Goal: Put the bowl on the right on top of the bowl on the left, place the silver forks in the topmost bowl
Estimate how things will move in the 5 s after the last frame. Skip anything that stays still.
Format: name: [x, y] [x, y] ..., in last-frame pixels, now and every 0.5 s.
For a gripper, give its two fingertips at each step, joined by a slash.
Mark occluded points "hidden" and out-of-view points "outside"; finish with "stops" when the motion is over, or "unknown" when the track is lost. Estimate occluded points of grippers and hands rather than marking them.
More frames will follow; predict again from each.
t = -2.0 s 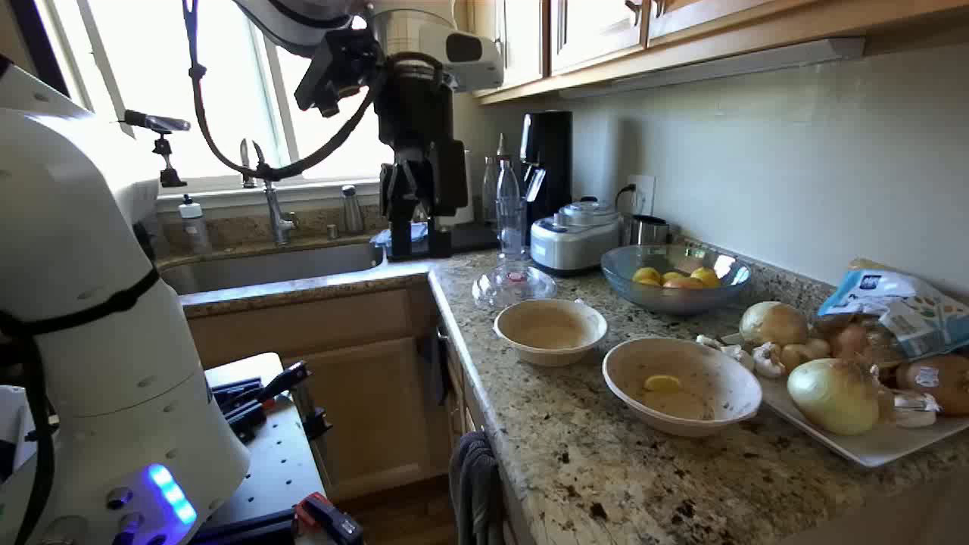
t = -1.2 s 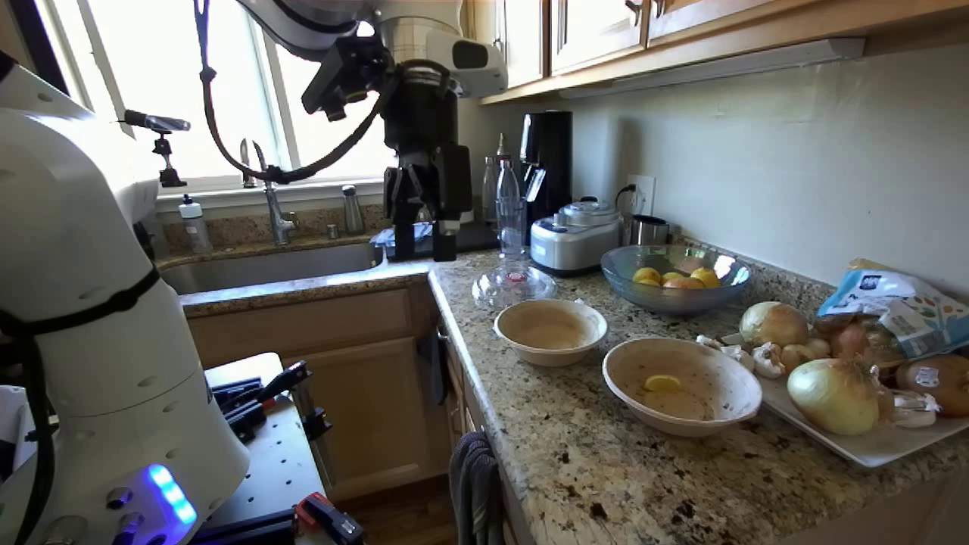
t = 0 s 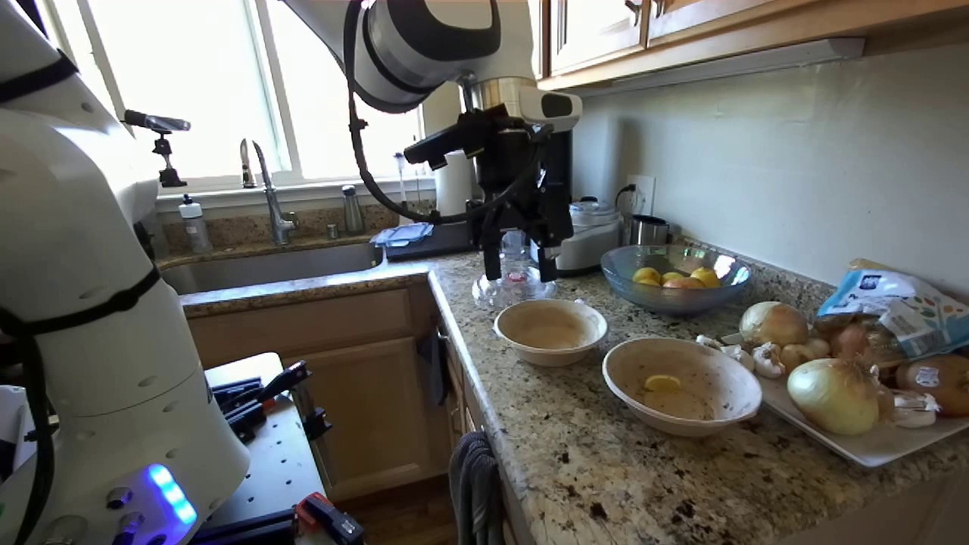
gripper: [550, 279]/[499, 278] [581, 296]/[524, 301] [612, 319]/[552, 328] [623, 335]/[561, 343] [623, 334]/[562, 343] [623, 336]/[563, 346] [632, 340]/[574, 353] [641, 349]/[586, 363] [633, 362]/[603, 369] [620, 369]/[617, 369] [610, 376]/[605, 377]

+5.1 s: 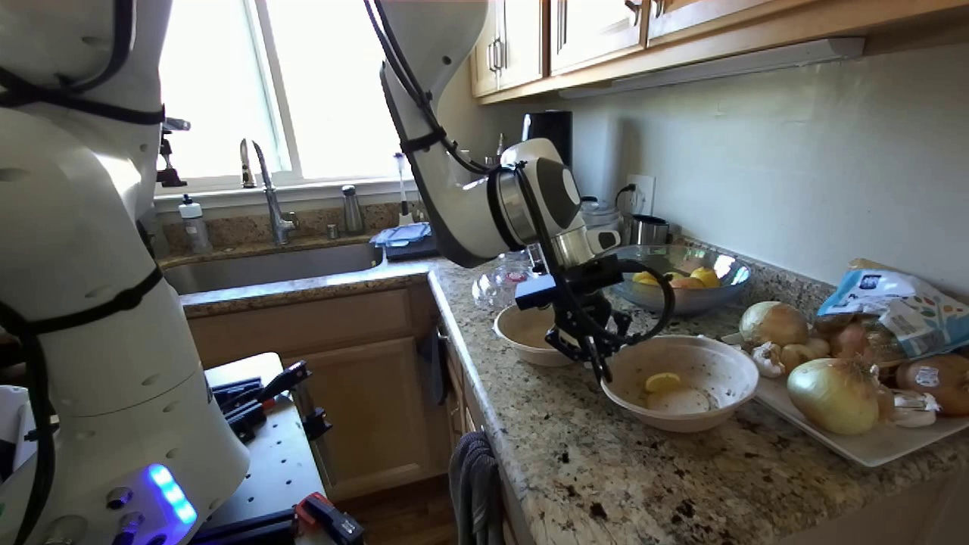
cream bowl with lemon wedge: [678, 383] [683, 390] [696, 367] [683, 332] [635, 305] [588, 302] [555, 308] [543, 309] [542, 314] stops
gripper: [607, 378]/[603, 378] [608, 373]/[604, 374] [631, 330]/[626, 332] [613, 303]/[609, 305] [578, 278]/[575, 280] [531, 277]/[529, 279] [499, 286]/[496, 288] [491, 284]/[488, 286] [493, 284]/[486, 290] [505, 276]/[479, 293] [515, 276]/[487, 295]

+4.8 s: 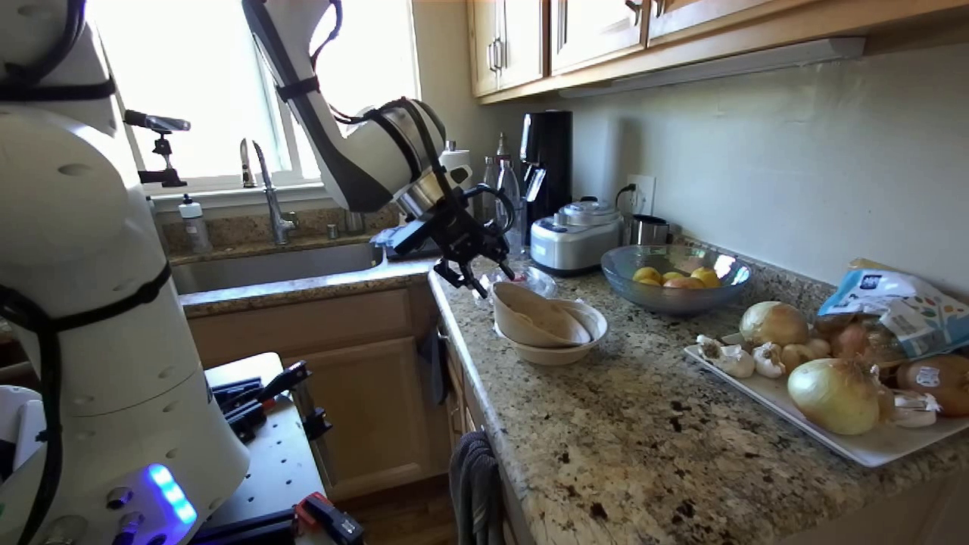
cream bowl with lemon wedge: [541, 318] [548, 318] [563, 313] [570, 311] [582, 316] [584, 323] [582, 321] [588, 326] stops
plain cream bowl: [550, 332] [555, 332] [570, 334] [574, 335] [576, 336] [580, 334] [579, 337] stops
gripper: [509, 277]/[485, 293] [516, 287]/[496, 299] [513, 292]/[510, 293] [516, 289]/[514, 290] [532, 294]/[530, 295] [535, 304]/[533, 306] [530, 303]/[528, 304] [536, 309]/[534, 311] [530, 307]/[528, 309] [535, 304]/[521, 314] [544, 288]/[513, 310]

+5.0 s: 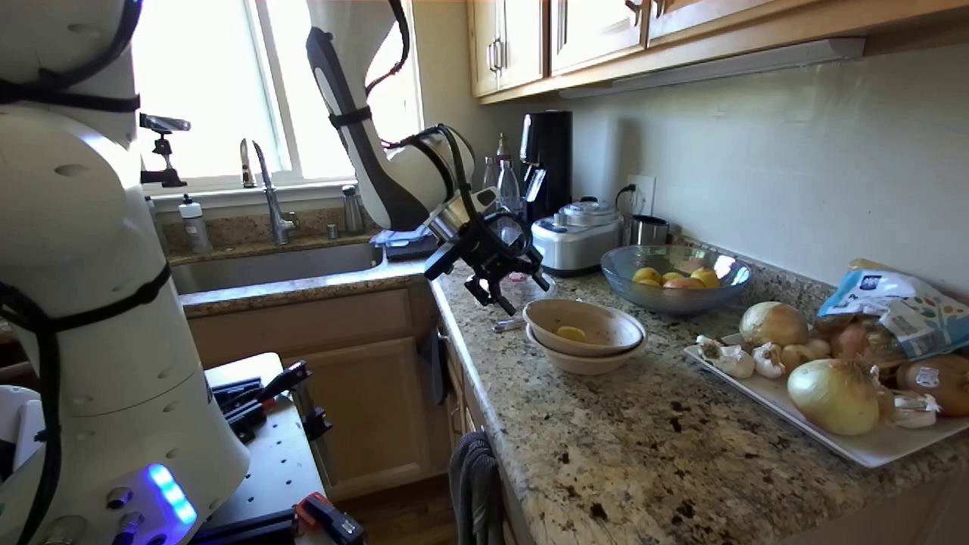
gripper: [544, 288]/[513, 310] [536, 265]/[499, 285] [511, 264]/[473, 274] [500, 254]/[462, 260] [498, 257]/[461, 261] [496, 267]/[466, 262] [510, 282]/[485, 273] [524, 293]/[501, 282] [527, 303]/[509, 291] [527, 313]/[513, 301] [529, 315]/[516, 304]

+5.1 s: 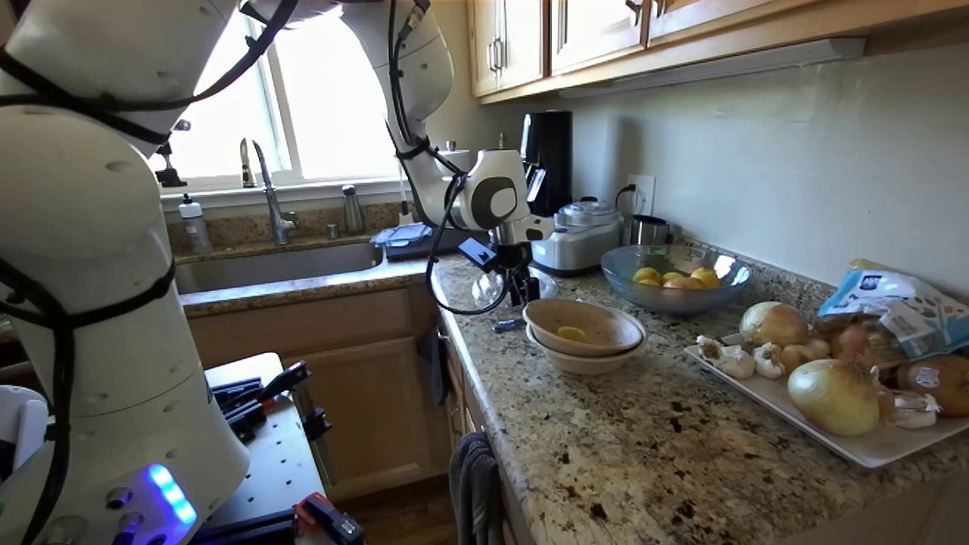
silver fork: [535, 316] [535, 316] [535, 316] [535, 316] [535, 316] [538, 315] [535, 304] [520, 276] [520, 258] [527, 249] [527, 247]
gripper: [530, 315]/[516, 304] [534, 319]/[520, 308] [537, 317]/[525, 308] [541, 317]/[534, 311] [544, 318]/[536, 312] [542, 316]/[541, 315] [537, 307]/[536, 305] [521, 272]/[519, 271] [516, 248]/[514, 248] [529, 248]/[527, 247] [530, 249]/[528, 248]

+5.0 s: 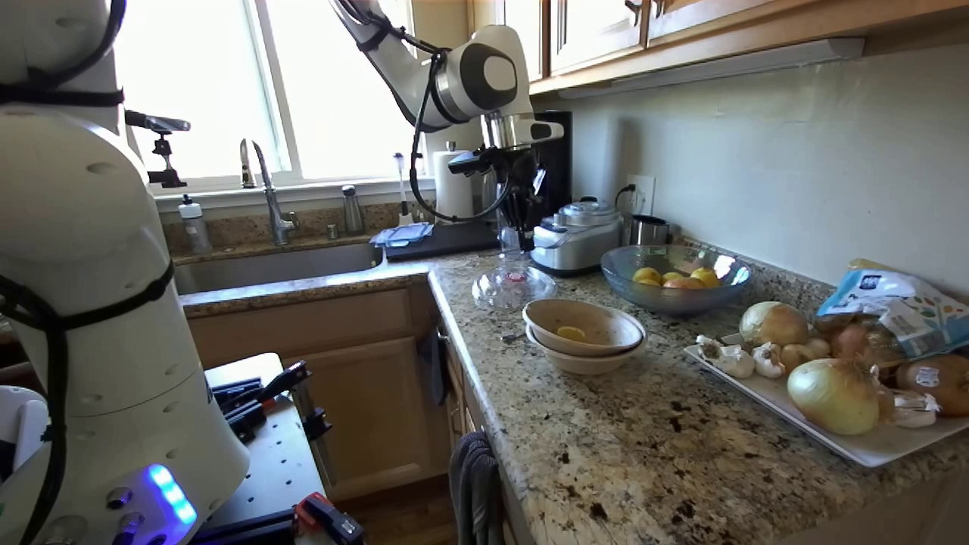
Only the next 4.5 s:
silver fork: [527, 247] [538, 263] [552, 290] [568, 308] [572, 317] [575, 323] stops
gripper: [530, 249]/[528, 248] [537, 263]/[535, 262] [551, 293]/[550, 293] [561, 313]/[559, 312] [575, 328]/[573, 327] [585, 324]/[575, 320] [583, 287]/[562, 281] [555, 259]/[533, 253] [537, 275]/[514, 266] [532, 303]/[508, 292]

